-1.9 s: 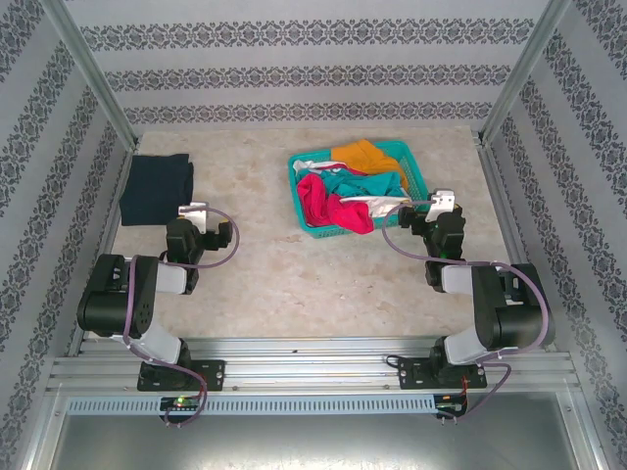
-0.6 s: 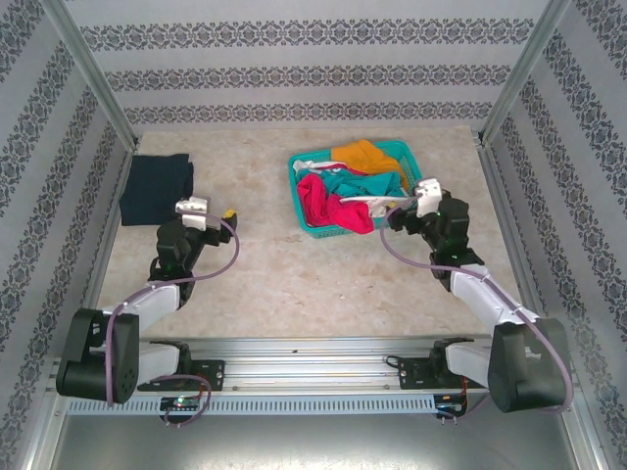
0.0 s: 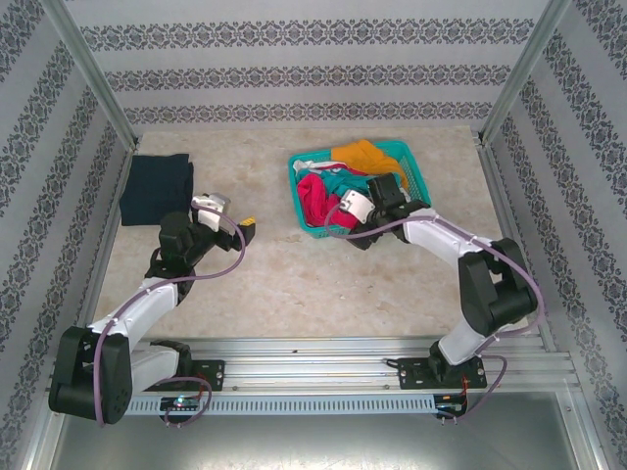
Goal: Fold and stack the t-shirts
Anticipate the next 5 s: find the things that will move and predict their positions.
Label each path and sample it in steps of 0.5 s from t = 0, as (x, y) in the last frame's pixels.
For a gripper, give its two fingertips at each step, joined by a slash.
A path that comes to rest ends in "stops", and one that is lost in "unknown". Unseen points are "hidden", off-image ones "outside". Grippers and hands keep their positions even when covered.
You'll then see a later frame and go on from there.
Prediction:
teal plastic basket: (359, 188) (401, 180) (438, 174) (454, 173) (470, 171) (483, 170) stops
teal t-shirt with star print: (359, 183) (399, 171) (434, 161) (449, 160) (465, 160) (477, 160) (475, 163) (474, 165) (472, 164) (457, 164) (425, 178)
red t-shirt: (331, 204) (369, 170) (403, 143) (421, 141) (439, 138) (452, 137) (446, 140) (442, 142) (441, 142) (447, 146) (451, 148)
orange t-shirt: (370, 161) (424, 165) (470, 169) (486, 173) (502, 176) (514, 179) stops
white printed t-shirt: (362, 195) (397, 183) (427, 174) (442, 175) (457, 175) (469, 176) stops
robot's left gripper: (223, 200)/(253, 218) (241, 208)/(267, 228) (285, 217)/(305, 245) (288, 217)/(308, 245) (287, 215)/(308, 243) (287, 216)/(307, 244) (305, 218)/(323, 248) (313, 221)/(331, 251) (316, 221)/(332, 251) (316, 220)/(333, 250) (304, 218)/(322, 247)
robot's right gripper: (353, 235)/(369, 211) (366, 216)/(370, 211) (403, 175)/(407, 173) (424, 168)/(428, 167) (434, 166)/(438, 165) (431, 166)/(445, 163) (473, 139)/(498, 148) (473, 167)/(473, 168) (495, 143)/(496, 143) (484, 117)/(484, 118) (411, 95)/(412, 94)

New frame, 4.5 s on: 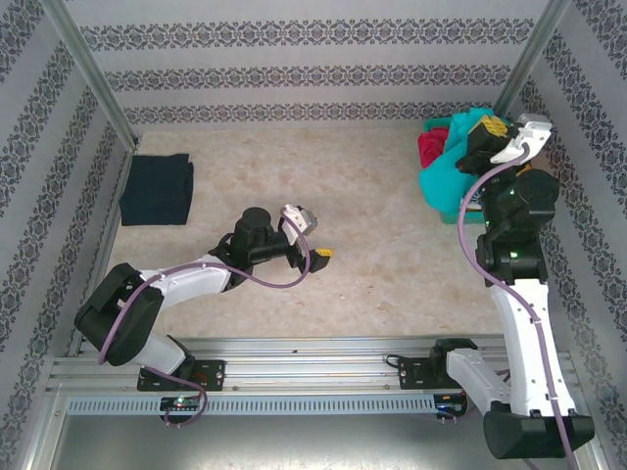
teal t-shirt with star print: (457, 164) (425, 178) (394, 191) (362, 205) (345, 214) (327, 223) (318, 227) (316, 228) (313, 230) (315, 232) (325, 237)
red t-shirt: (447, 146) (451, 148) (456, 150) stops
robot's left gripper: (316, 220)/(333, 250) (304, 218)/(322, 248) (289, 217)/(310, 242) (279, 211)/(301, 230) (205, 193)/(236, 195) (237, 250)/(263, 233) (258, 261)/(281, 250) (264, 260)/(265, 259) (264, 259)/(264, 259) (251, 254)/(251, 254) (248, 250)/(248, 250)
robot's right gripper: (484, 118)/(485, 118) (412, 95)/(413, 95) (387, 89)/(388, 89) (382, 125)/(382, 125) (274, 168)/(299, 164) (371, 216)/(391, 227) (372, 249)/(387, 257) (354, 246)/(369, 253) (334, 258)/(342, 258) (396, 231)/(396, 231) (419, 232)/(426, 234)

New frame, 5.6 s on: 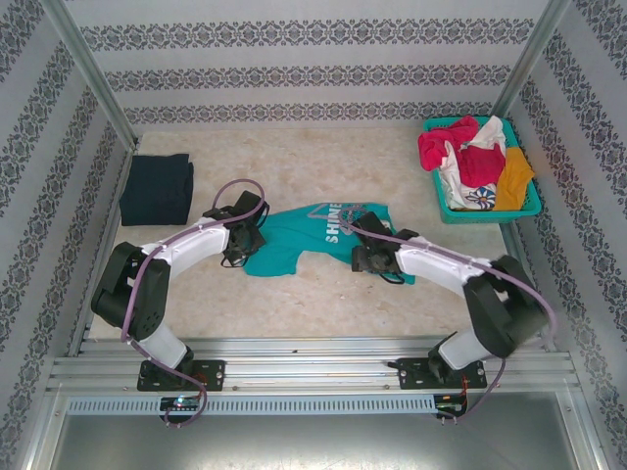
teal t-shirt with star print: (328, 238) (325, 236) (333, 224) (320, 204) (307, 183) (294, 163) (299, 221) (300, 235) (299, 218) (299, 189) (295, 205)
robot's left gripper: (248, 249)/(248, 249) (240, 244)/(240, 244) (223, 218)/(223, 218) (200, 145)/(200, 145) (164, 56)/(164, 56) (174, 176)/(174, 176) (193, 276)/(193, 276) (200, 284)/(200, 284) (211, 259)/(211, 259) (214, 235)/(214, 235) (196, 279)/(213, 262)
robot's right gripper: (361, 261)/(384, 262) (411, 228)/(411, 228) (441, 191)/(441, 191) (436, 101)/(436, 101) outside (423, 145)/(423, 145) (399, 274)/(399, 274) (395, 285)/(395, 285) (376, 248)/(376, 248) (378, 214)/(378, 214) (383, 242)/(403, 249)

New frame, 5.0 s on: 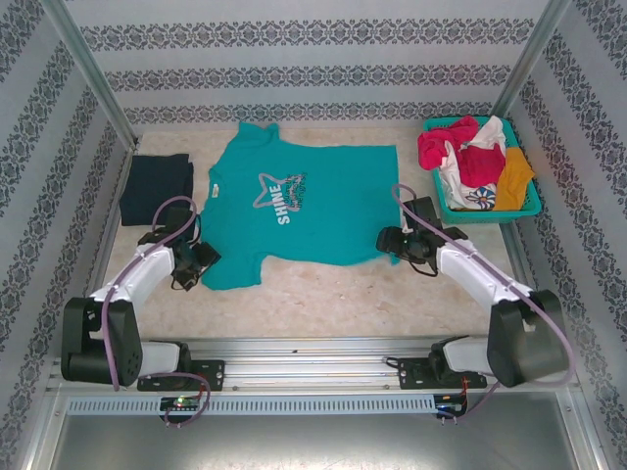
robot's left gripper: (196, 278)/(213, 262) (214, 243)/(241, 224) (222, 233)/(247, 214) (223, 255)/(243, 239) (219, 289)/(238, 271) (208, 282)/(229, 261) (194, 288)/(207, 278) (203, 284)/(211, 277) (205, 281)/(205, 281) (208, 277)/(208, 277) (208, 275)/(208, 275)
robot's right gripper: (383, 242)/(402, 249) (362, 222)/(384, 229) (369, 206)/(388, 216) (368, 199)/(389, 209) (371, 202)/(393, 212) (371, 204)/(392, 214) (372, 213)/(393, 224) (371, 214)/(392, 225) (374, 225)/(396, 236) (396, 266)/(409, 279) (395, 266)/(400, 271)

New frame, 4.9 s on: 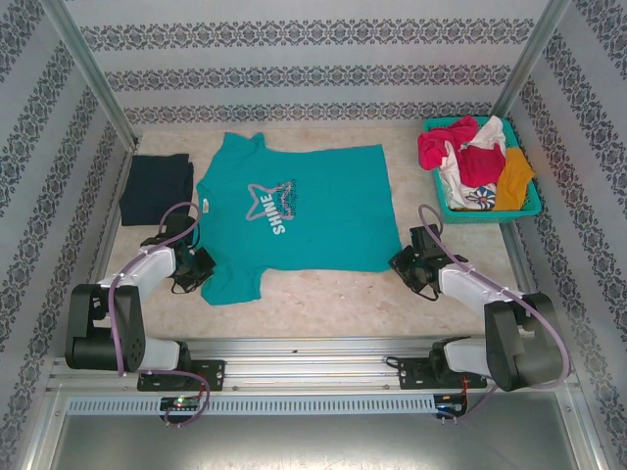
teal t-shirt with star print: (293, 214) (295, 215) (301, 221) (301, 211) (302, 208) (302, 208) (302, 208) (302, 208) (301, 209) (298, 227) (299, 243)
robot's left gripper: (208, 276)/(208, 276) (206, 273)/(206, 273) (198, 260)/(198, 260) (201, 233)/(201, 233) (204, 212)/(204, 212) (208, 210)/(208, 210) (211, 213)/(211, 213) (199, 226)/(226, 210) (210, 246)/(228, 227) (207, 272)/(225, 252) (194, 247)/(217, 226)
robot's right gripper: (395, 264)/(401, 271) (401, 267)/(401, 267) (418, 274)/(418, 274) (414, 239)/(414, 239) (411, 222)/(411, 222) (405, 219)/(405, 219) (403, 221)/(404, 221) (379, 202)/(401, 213) (369, 234)/(390, 244) (373, 250)/(391, 262) (372, 223)/(392, 234)

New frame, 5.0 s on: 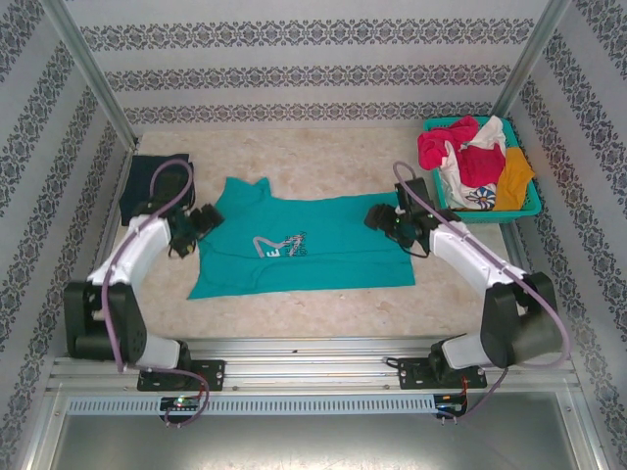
robot's left gripper: (194, 245)/(217, 225) (210, 189)/(227, 182) (217, 194)/(228, 191) (221, 199)/(224, 199) (222, 199)/(222, 199) (222, 199)/(222, 199) (222, 199)/(222, 199) (222, 199)/(222, 199) (220, 192)/(220, 192) (215, 203)/(215, 203) (212, 221)/(212, 221)
robot's right gripper: (371, 221)/(392, 233) (361, 207)/(382, 218) (362, 207)/(382, 218) (362, 209)/(382, 220) (383, 197)/(400, 207) (388, 188)/(399, 193) (391, 189)/(401, 193) (398, 191)/(398, 191) (403, 188)/(403, 188) (411, 197)/(411, 197) (415, 214)/(415, 214)

